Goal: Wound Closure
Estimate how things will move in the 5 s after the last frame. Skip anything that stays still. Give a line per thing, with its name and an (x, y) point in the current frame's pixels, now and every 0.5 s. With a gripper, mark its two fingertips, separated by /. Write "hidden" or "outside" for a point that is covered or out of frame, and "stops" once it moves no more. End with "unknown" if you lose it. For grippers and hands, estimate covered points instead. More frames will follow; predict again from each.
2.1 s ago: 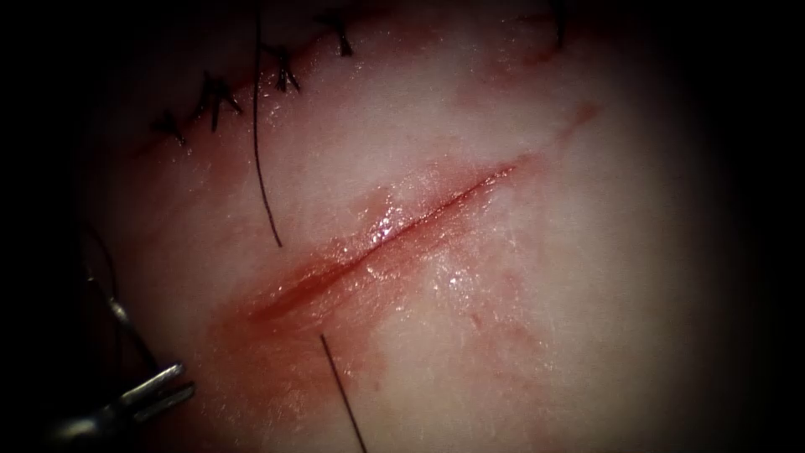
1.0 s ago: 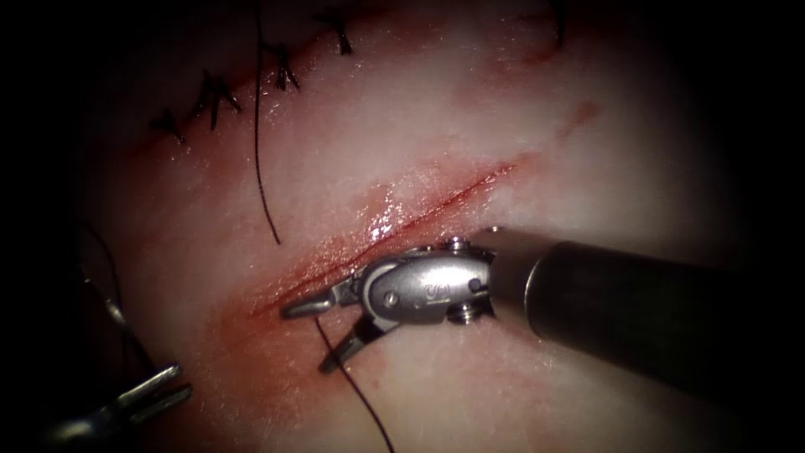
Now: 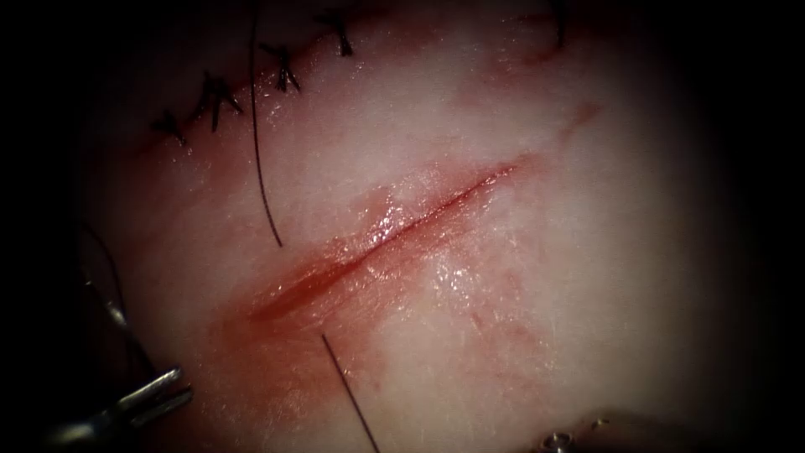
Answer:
left gripper: (179, 372)/(191, 395) (177, 373)/(189, 396) (174, 374)/(187, 397) (172, 375)/(185, 398) (169, 378)/(182, 401) (169, 380)/(182, 402) stops
right gripper: outside outside outside (291, 335)/(308, 361) (348, 426)/(357, 438) (340, 414)/(362, 438) (315, 375)/(356, 420) (301, 350)/(332, 386) (302, 347)/(311, 361) (336, 395)/(346, 408) outside

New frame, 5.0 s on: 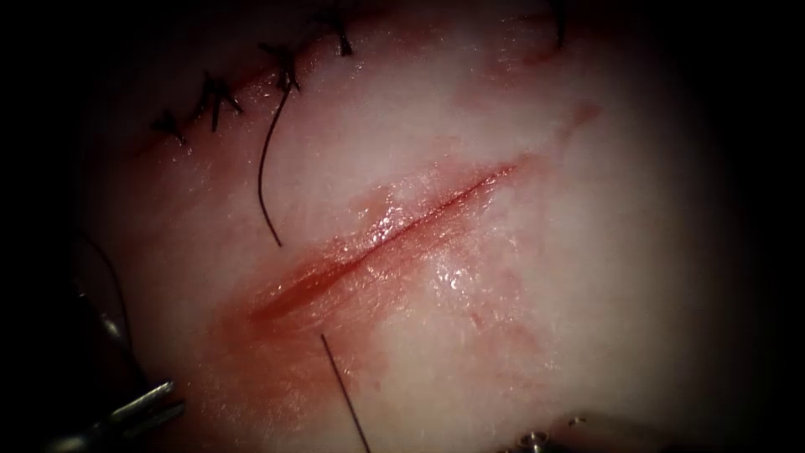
black suture thread: (279, 242) (278, 240) (278, 240) (279, 241) (280, 243) (291, 267) (307, 312) (316, 324) stops
right gripper: outside (324, 451)/(346, 451) (299, 365)/(336, 399) (293, 328)/(327, 370) (313, 367)/(322, 380) (364, 451)/(374, 451) outside (371, 451)/(402, 451) (354, 271)/(373, 333) (305, 221)/(316, 280) (249, 217)/(254, 251)

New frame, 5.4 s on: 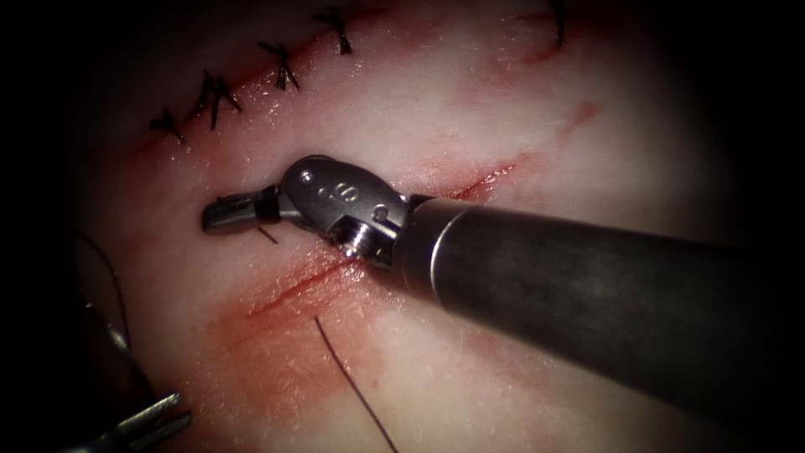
black suture thread: (320, 327) (321, 327) (322, 326) (318, 318) (315, 302) (314, 298) (314, 298) (315, 298) (318, 299) stops
left gripper: (177, 396)/(191, 419) (162, 375)/(176, 397) (147, 353)/(161, 375) (152, 288)/(165, 308) (102, 262)/(178, 348) (123, 343)/(187, 435) (250, 367)/(284, 447) (365, 381)/(375, 446) (424, 414)/(422, 451) (472, 451)/(474, 451) (413, 401)/(415, 413)
right gripper: (204, 213)/(204, 228) (201, 201)/(201, 217) (197, 190)/(198, 206) (196, 145)/(205, 209) (291, 117)/(304, 201) (356, 128)/(370, 215) (368, 135)/(382, 222) (369, 140)/(383, 226) (368, 145)/(383, 230) (367, 148)/(384, 234) (371, 200)/(400, 287)

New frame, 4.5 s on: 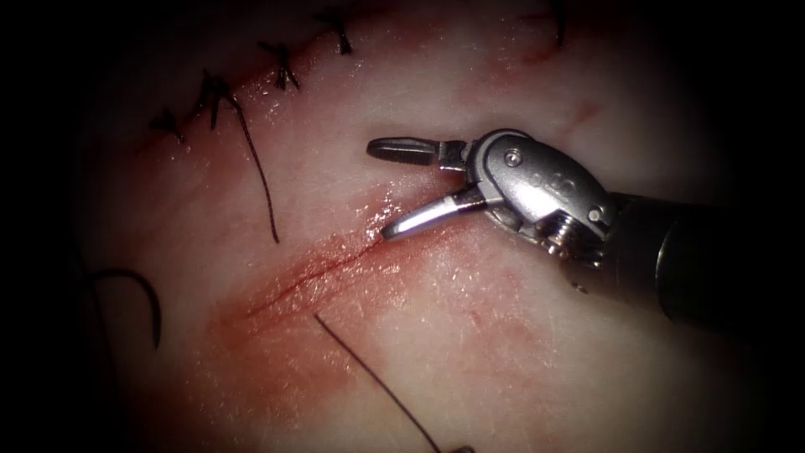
black suture thread: (324, 301) (322, 297) (322, 294) (321, 293) (320, 291) (319, 287) (317, 283) (314, 280) (312, 279) (308, 278) (247, 266)
left gripper: (472, 451)/(474, 451) (413, 401)/(415, 413) (400, 376)/(402, 389) (395, 373)/(397, 386) (390, 370)/(392, 383) (388, 370)/(392, 397) (388, 375)/(399, 435) (402, 390)/(413, 449) (424, 413)/(430, 446) (434, 427)/(435, 439) (250, 375)/(254, 386)
right gripper: (367, 148)/(384, 234) (371, 200)/(400, 287) (346, 259)/(377, 333) (334, 282)/(356, 333) (323, 305)/(334, 332) (314, 309)/(320, 323) (311, 286)/(317, 300) (303, 266)/(310, 280) (294, 249)/(300, 263) (284, 237)/(292, 250) (293, 262)/(299, 277)

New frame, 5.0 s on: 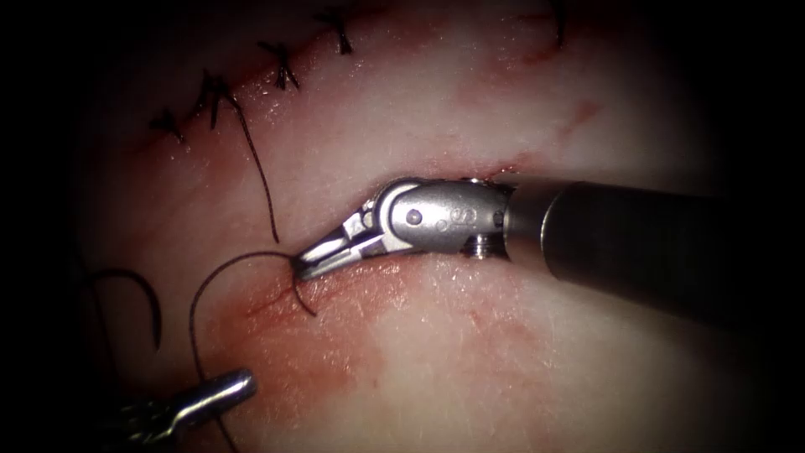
black suture thread: (247, 266) (230, 257) (227, 254) (230, 266) (256, 272) (271, 274) (269, 281) (267, 287) (263, 291) (266, 292) (281, 294)
left gripper: (250, 375)/(254, 386) (213, 381)/(218, 393) (203, 370)/(207, 382) (205, 322)/(209, 334) (250, 280)/(253, 293) (275, 268)/(277, 281) (271, 262)/(273, 275) (268, 255)/(269, 269) (248, 240)/(249, 254) (245, 249)/(246, 262) (270, 256)/(274, 269)
right gripper: (293, 262)/(299, 277) (274, 167)/(302, 254) (240, 185)/(252, 220) (214, 213)/(220, 228) (198, 232)/(204, 249) (198, 256)/(213, 281) (207, 290)/(237, 327) (215, 324)/(261, 372) (219, 309)/(266, 369) (231, 282)/(252, 326) (224, 267)/(242, 308)

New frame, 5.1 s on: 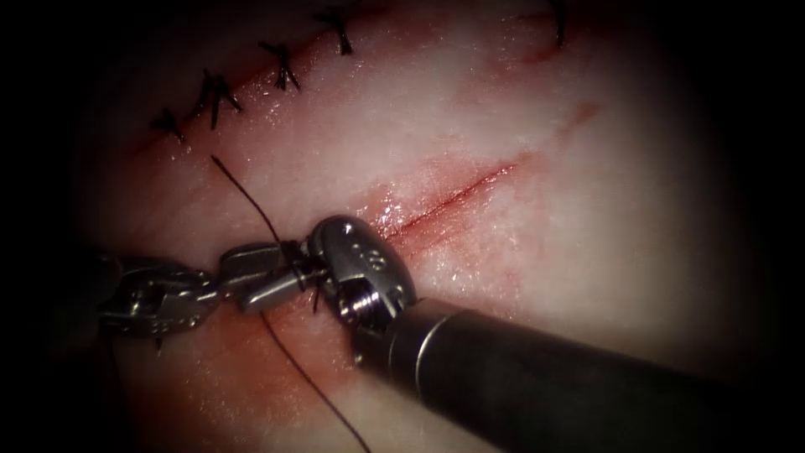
black suture thread: (284, 294) (295, 295) (300, 296) (301, 296) (302, 296) (298, 296) (293, 300) (291, 309) (293, 314) (311, 311) (314, 296)
left gripper: (277, 257)/(280, 269) (273, 264)/(279, 276) (272, 268)/(279, 279) (273, 269)/(280, 280) (274, 271)/(281, 281) (277, 272)/(284, 282) (265, 265)/(273, 276) (230, 249)/(237, 260) (213, 223)/(220, 236) (224, 183)/(229, 197) (210, 138)/(215, 152)
right gripper: (221, 264)/(240, 306) (224, 250)/(238, 296) (230, 236)/(239, 284) (237, 222)/(242, 272) (245, 208)/(244, 259) (236, 194)/(230, 242) (233, 198)/(224, 234) (253, 232)/(248, 248) (286, 289)/(282, 302) (330, 331)/(326, 344) (360, 356)/(356, 370)

